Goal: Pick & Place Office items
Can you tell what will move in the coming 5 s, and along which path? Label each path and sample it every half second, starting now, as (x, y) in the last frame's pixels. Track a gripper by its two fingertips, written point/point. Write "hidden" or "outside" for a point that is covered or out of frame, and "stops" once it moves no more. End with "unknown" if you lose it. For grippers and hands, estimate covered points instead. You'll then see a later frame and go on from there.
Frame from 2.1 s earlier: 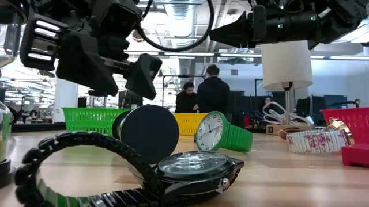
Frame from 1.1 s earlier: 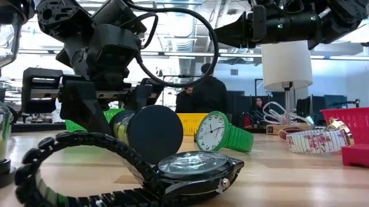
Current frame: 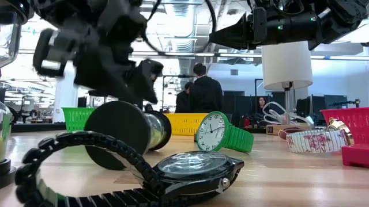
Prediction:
hourglass with yellow sand and black caps: (129, 134) (127, 134) (124, 134) (129, 132) (140, 129) (150, 126) (162, 111) (171, 80) (155, 40) (144, 32) (144, 31)
robot's left gripper: (155, 102)/(134, 102) (160, 76)/(123, 80) (168, 108)/(126, 122) (170, 124)/(129, 141) (165, 126)/(130, 140) (167, 125)/(138, 138) (169, 125)/(142, 136) (168, 100)/(145, 106) (152, 50)/(142, 48) (140, 52)/(137, 49) (141, 49)/(140, 45)
robot's right gripper: (208, 37)/(209, 40) (208, 37)/(209, 40) (209, 41)/(209, 44) (209, 43)/(210, 45) (209, 43)/(209, 45) (209, 43)/(210, 45) (209, 43)/(209, 45) (209, 47)/(211, 47) (209, 45)/(212, 46) (203, 20)/(204, 30) (159, 32)/(165, 41)

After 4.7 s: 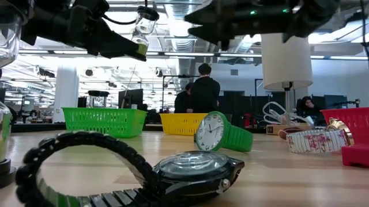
robot's left gripper: (141, 50)/(139, 47) (141, 49)/(140, 45) (142, 48)/(140, 44) (142, 47)/(141, 43) (142, 47)/(141, 42) (142, 49)/(141, 44) (140, 54)/(140, 51) (142, 45)/(141, 38) (145, 43)/(144, 35) (146, 40)/(145, 31) (162, 46)/(162, 40)
robot's right gripper: (183, 21)/(186, 33) (150, 20)/(154, 30) (135, 9)/(140, 20) (128, 15)/(133, 25) (129, 13)/(133, 22) (129, 16)/(134, 24) (130, 20)/(134, 27) stops

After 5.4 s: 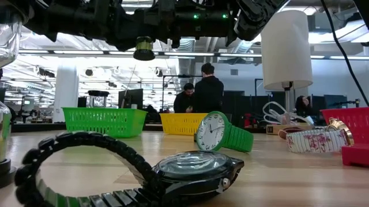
hourglass with yellow sand and black caps: (145, 34) (145, 34) (145, 34) (145, 34) (144, 38) (139, 51) (128, 59) (120, 79) (119, 99) (120, 106) (120, 109)
robot's left gripper: (156, 38)/(155, 31) (156, 38)/(156, 34) (156, 39)/(156, 34) (156, 38)/(156, 33) (156, 39)/(156, 35) (148, 61)/(149, 57) (138, 57)/(141, 53) (125, 87)/(131, 87) (125, 101)/(132, 101) (128, 106)/(134, 105) (127, 106)/(135, 105)
robot's right gripper: (131, 18)/(136, 27) (131, 19)/(136, 27) (134, 21)/(139, 30) (143, 23)/(148, 31) (178, 27)/(179, 36) (199, 17)/(195, 29) (209, 21)/(204, 33) (215, 10)/(206, 24) (217, 7)/(207, 22) stops

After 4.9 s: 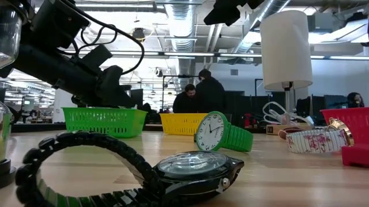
robot's left gripper: (127, 106)/(135, 105) (127, 106)/(136, 105) (130, 90)/(139, 87) (132, 81)/(140, 77) (131, 83)/(139, 80) (133, 84)/(139, 81) (133, 50)/(137, 43) (138, 18)/(131, 0) outside (182, 9)/outside (194, 59)/(191, 55)
robot's right gripper: (218, 8)/(207, 22) (218, 8)/(207, 22) (218, 8)/(207, 22) (218, 8)/(207, 22) (217, 8)/(207, 22) (219, 10)/(209, 24) (235, 6)/(223, 20) (245, 36)/(232, 48) (260, 30)/(247, 42) (251, 34)/(241, 46) (228, 63)/(223, 71)

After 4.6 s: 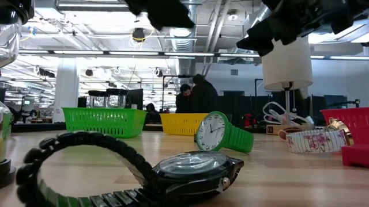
watch with brown strap: (295, 134) (295, 134) (295, 134) (296, 134) (295, 133) (270, 114) (219, 88) (188, 91) (192, 108) (199, 114) hidden
robot's left gripper: (193, 27)/(187, 17) (189, 52)/(185, 48) (166, 31)/(162, 25) (166, 37)/(163, 31) (166, 36)/(163, 31) (163, 44)/(164, 43) (163, 44)/(164, 44) (163, 44)/(164, 43) (159, 52)/(160, 52) (161, 50)/(162, 50) (161, 48)/(163, 48)
robot's right gripper: (246, 34)/(237, 45) (224, 77)/(222, 84) (276, 100)/(273, 101) (290, 121)/(287, 119) (298, 140)/(294, 138) (274, 122)/(274, 122) (204, 53)/(204, 53) (178, 77)/(179, 77) (190, 108)/(190, 108) (197, 110)/(199, 110) (198, 108)/(202, 106)

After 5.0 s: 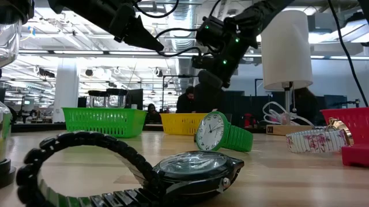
red plastic block-shaped item: (359, 155) (359, 155) (359, 155) (359, 155) (359, 155) (359, 155) (359, 155) (359, 155) (357, 155) (359, 147) (367, 156)
robot's left gripper: (161, 48)/(163, 48) (161, 48)/(163, 48) (161, 49)/(163, 49) (161, 49)/(163, 48) (161, 49)/(163, 48) (162, 48)/(163, 48) (166, 39)/(167, 39) (166, 38)/(168, 38) (167, 36)/(169, 36) (168, 32)/(170, 31) (169, 30)/(171, 29)
robot's right gripper: (198, 108)/(202, 106) (208, 89)/(211, 88) (219, 79)/(222, 79) (218, 69)/(227, 74) (229, 51)/(239, 63) (295, 41)/(306, 56) outside outside outside outside outside

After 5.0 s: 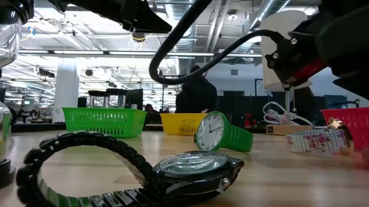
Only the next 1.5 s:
red plastic block-shaped item: (367, 156) (366, 112) (364, 68) (363, 41)

